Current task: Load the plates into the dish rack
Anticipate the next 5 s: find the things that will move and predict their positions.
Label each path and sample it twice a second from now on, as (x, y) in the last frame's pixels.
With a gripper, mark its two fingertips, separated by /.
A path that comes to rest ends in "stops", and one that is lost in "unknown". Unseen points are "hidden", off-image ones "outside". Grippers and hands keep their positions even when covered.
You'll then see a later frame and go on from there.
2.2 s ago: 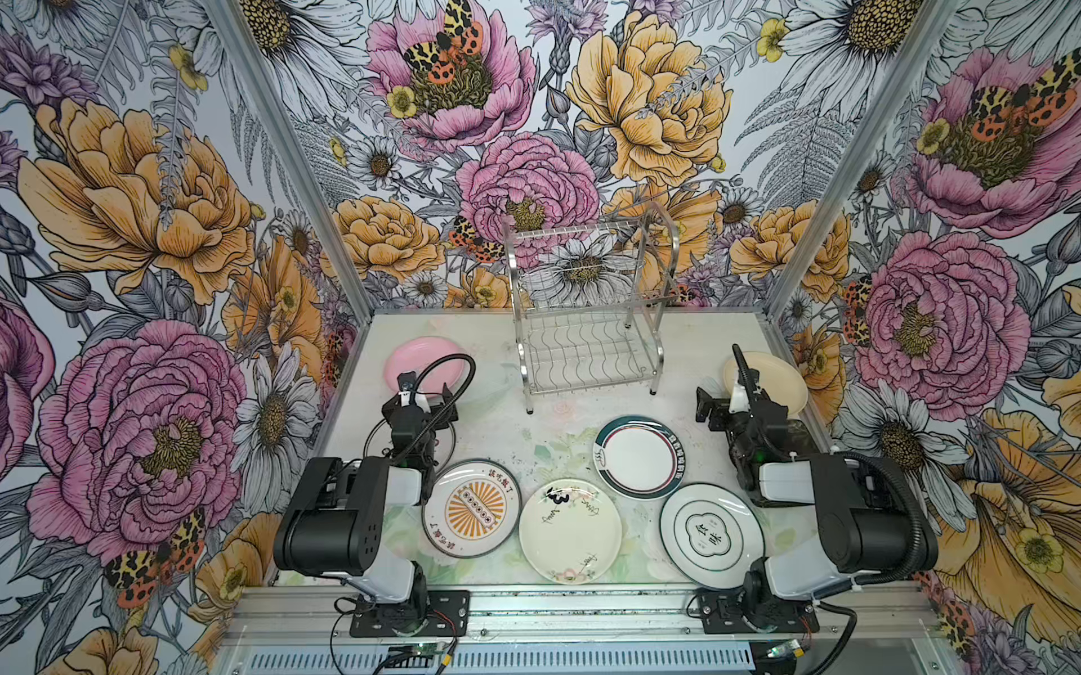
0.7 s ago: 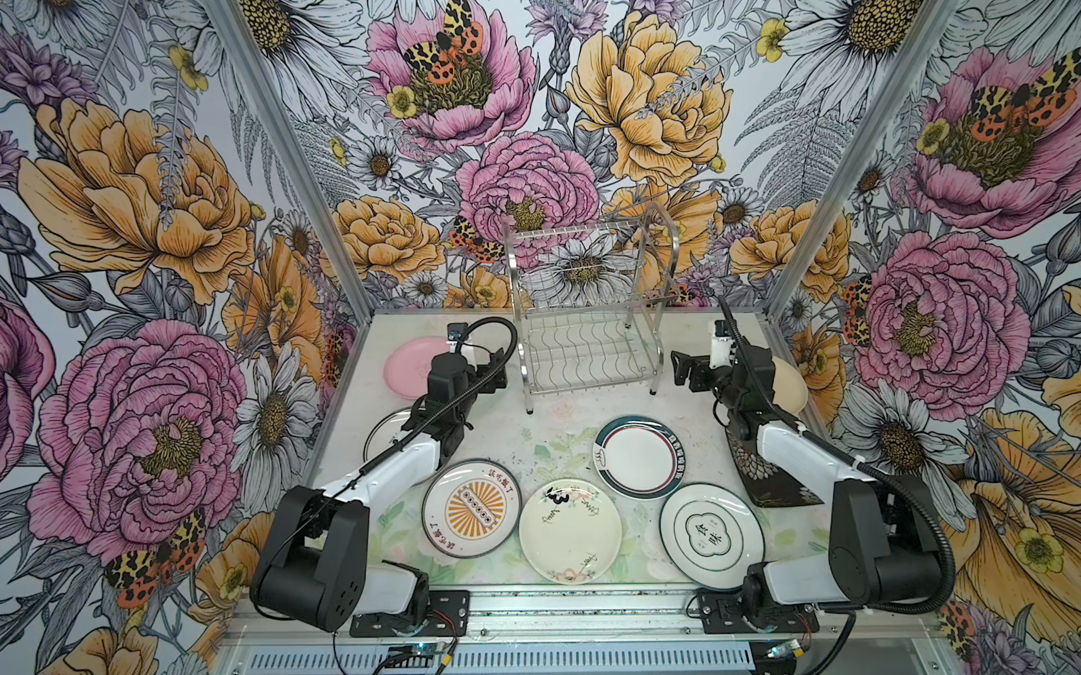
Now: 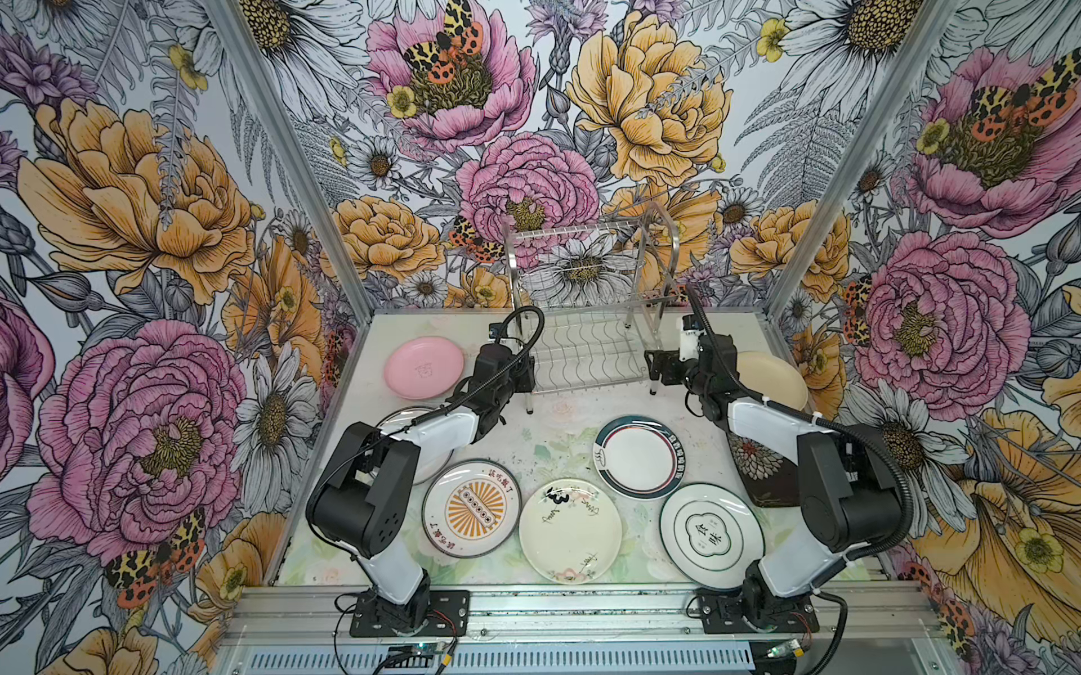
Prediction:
chrome wire dish rack: (589, 304) (588, 304) (570, 312) (554, 317) (542, 321) stops
left gripper: (529, 361)/(530, 375) (525, 370)/(529, 375) (511, 387)/(515, 392) (505, 403)/(509, 409) (505, 416)/(509, 424) (525, 421)/(526, 434) (554, 419)/(554, 434) (569, 421)/(568, 434) (576, 422)/(575, 434) stops
right gripper: (645, 351)/(647, 366) (647, 351)/(649, 359) (630, 354)/(632, 362) (620, 357)/(622, 366) (621, 364)/(624, 375) (655, 391)/(659, 403) (669, 427)/(676, 437) (670, 442)/(676, 450) stops

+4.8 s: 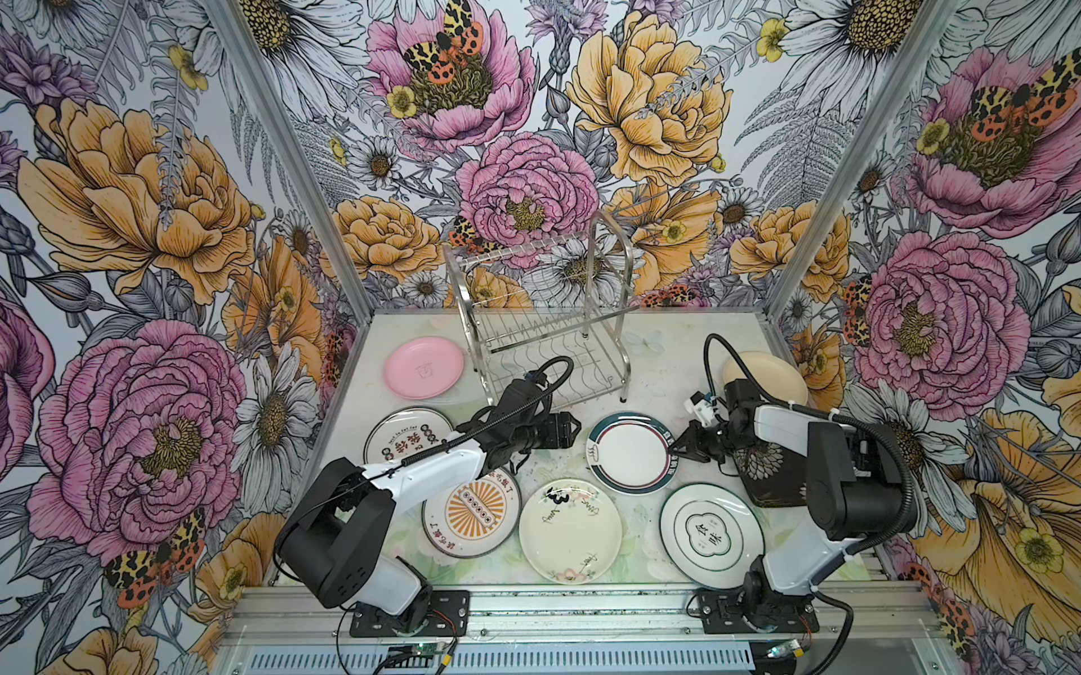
white plate with teal and red rim: (632, 452) (628, 446) (625, 436) (622, 427) (623, 414) (629, 408) (637, 401) (665, 356) (674, 285) (628, 235) (607, 235)
left gripper: (581, 422)/(579, 434) (584, 420)/(583, 430) (590, 416)/(590, 424) (596, 412)/(596, 418) (599, 402)/(599, 407) (606, 396)/(606, 401) (607, 392)/(605, 400) (579, 398)/(574, 410) (544, 408)/(539, 425) (517, 413)/(513, 430) (501, 409)/(500, 426)
right gripper: (667, 447)/(671, 451) (664, 439)/(668, 444) (662, 430)/(666, 435) (660, 420)/(664, 425) (653, 409)/(655, 414) (649, 403)/(651, 408) (655, 398)/(657, 403) (686, 354)/(689, 359) (696, 287)/(699, 292) (642, 243)/(638, 246) (614, 243)/(609, 247)

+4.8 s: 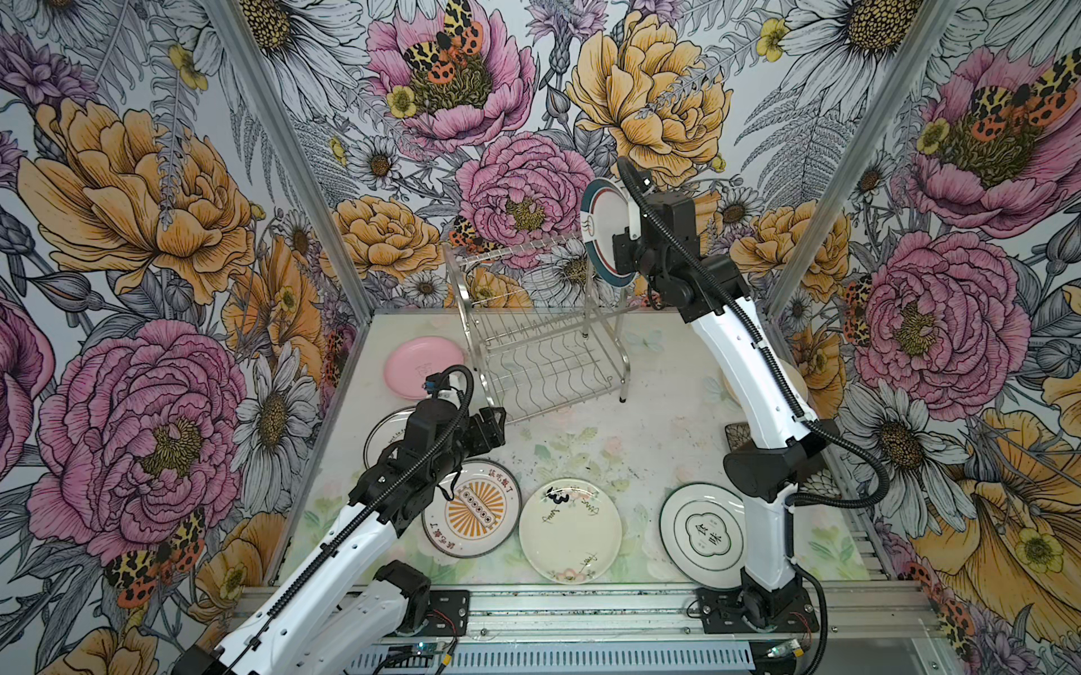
white plate with teal and red rim: (608, 233) (605, 238) (594, 243) (596, 249) (598, 253) (599, 253) (601, 253) (603, 253) (603, 247) (603, 239) (603, 233)
left gripper: (503, 410)/(502, 427) (497, 408)/(497, 424) (497, 412)/(497, 422) (497, 412)/(497, 422) (497, 412)/(497, 422) (491, 408)/(491, 419) (495, 404)/(495, 414) (499, 405)/(501, 412) (509, 407)/(509, 415) (520, 409)/(518, 420) (534, 425)/(530, 439)
right gripper: (616, 241)/(611, 245) (610, 246)/(605, 250) (597, 253)/(592, 256) (595, 258)/(590, 261) (595, 260)/(589, 263) (601, 253)/(594, 258) (627, 257)/(619, 262) (662, 265)/(655, 275) (667, 296)/(663, 309) (665, 333)/(664, 346) (660, 374)/(662, 386)

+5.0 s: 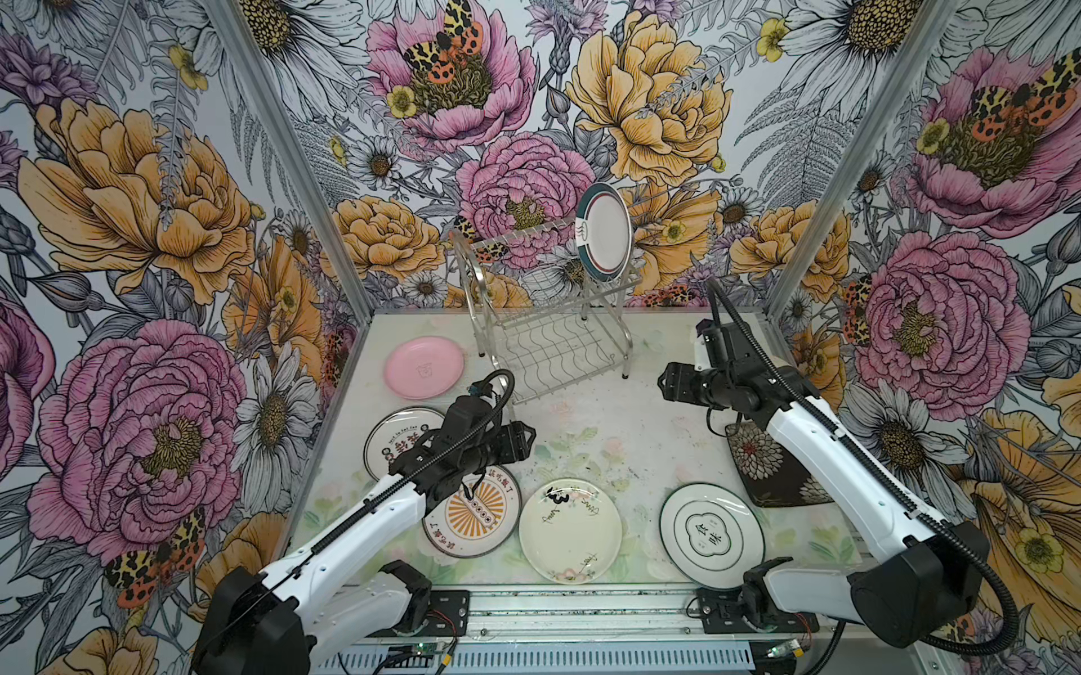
cream floral plate: (569, 532) (569, 532) (569, 532) (573, 530) (590, 525) (597, 524) (604, 523) (590, 515) (580, 473) (587, 455) (594, 438)
left gripper: (535, 430)/(532, 444) (543, 487)/(540, 499) (552, 529)/(548, 541) (563, 528)/(558, 540) (576, 514)/(571, 525) (571, 522)/(568, 532) (567, 528)/(567, 534) (553, 519)/(553, 524) (543, 481)/(543, 486) (548, 462)/(548, 467) (553, 443)/(553, 448)
right gripper: (659, 378)/(660, 390) (653, 394)/(657, 404) (649, 405)/(655, 415) (652, 404)/(657, 414) (654, 407)/(659, 417) (654, 407)/(659, 417) (653, 407)/(658, 417) (647, 405)/(653, 415) (631, 409)/(636, 419) (619, 417)/(625, 425) (608, 426)/(615, 431)

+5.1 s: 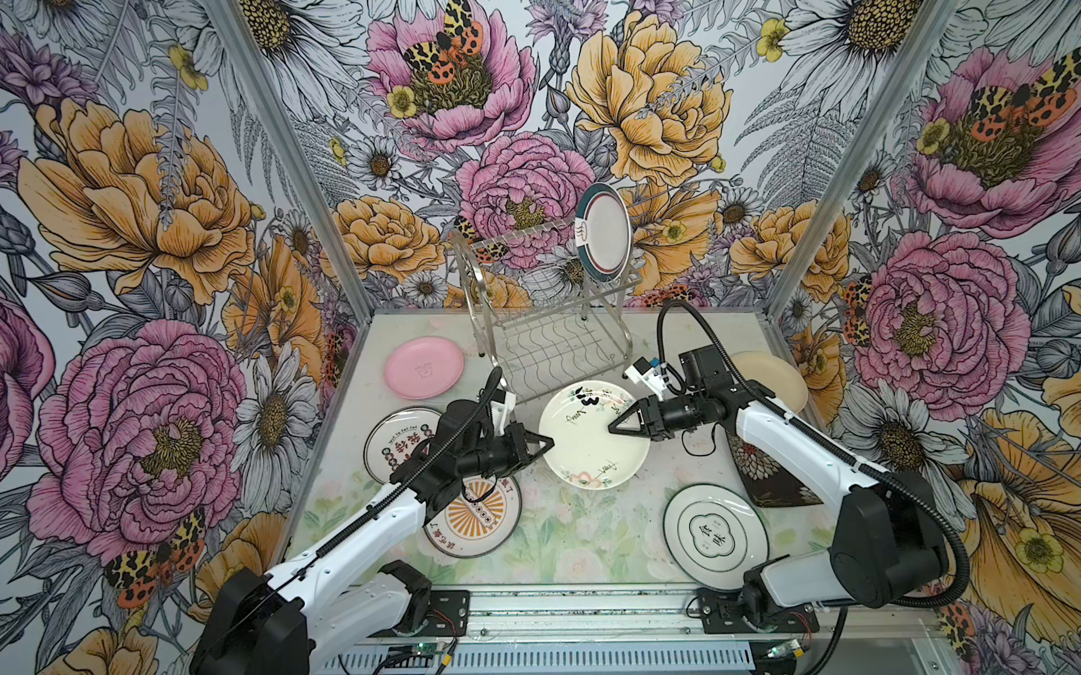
cream floral plate: (595, 435) (599, 425) (622, 375) (637, 295) (618, 237) (593, 224) (586, 225) (584, 229) (583, 234) (591, 236) (594, 236)
left gripper: (554, 440)/(554, 445) (553, 422)/(549, 432) (541, 417)/(536, 430) (529, 418)/(525, 431) (524, 416)/(521, 429) (518, 414)/(516, 428) stops
right gripper: (606, 427)/(613, 432) (612, 420)/(617, 425) (636, 373)/(639, 378) (650, 298)/(653, 303) (632, 245)/(631, 250) (606, 236)/(601, 240) (595, 238)/(590, 241) (593, 241)/(588, 244) (590, 244)/(585, 247) (599, 235)/(593, 240) (612, 234)/(604, 241)

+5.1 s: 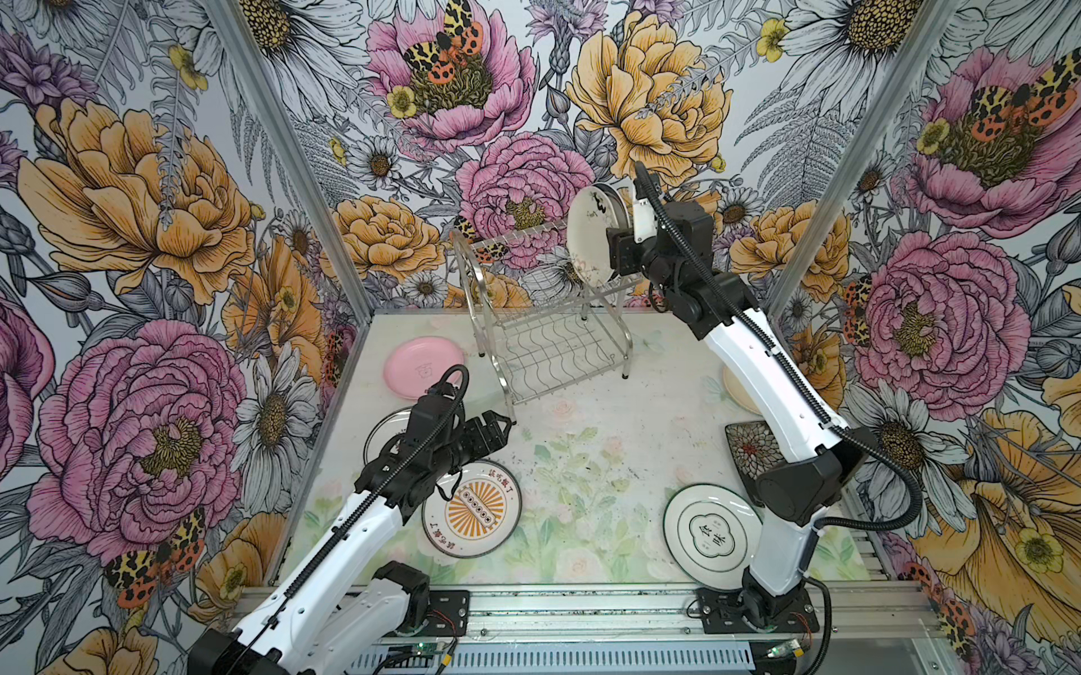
orange sunburst plate: (471, 508) (471, 508) (471, 508) (471, 508) (496, 504) (527, 498) (530, 498) (539, 494) (547, 487) (563, 454) (582, 428)
left gripper: (512, 420)/(508, 434) (482, 454)/(477, 466) (465, 472)/(460, 483) (466, 477)/(461, 488) (489, 474)/(485, 487) (515, 469)/(510, 483) (510, 484)/(505, 494) (507, 498)/(505, 505) (512, 491)/(511, 496) (525, 457)/(525, 462) (542, 429)/(542, 434)
right gripper: (615, 235)/(606, 241) (626, 294)/(627, 309) (628, 344)/(633, 360) (634, 350)/(639, 366) (641, 350)/(646, 365) (640, 354)/(645, 370) (638, 371)/(644, 385) (635, 385)/(640, 397) (631, 394)/(637, 405) (621, 405)/(626, 415) (611, 412)/(616, 420)

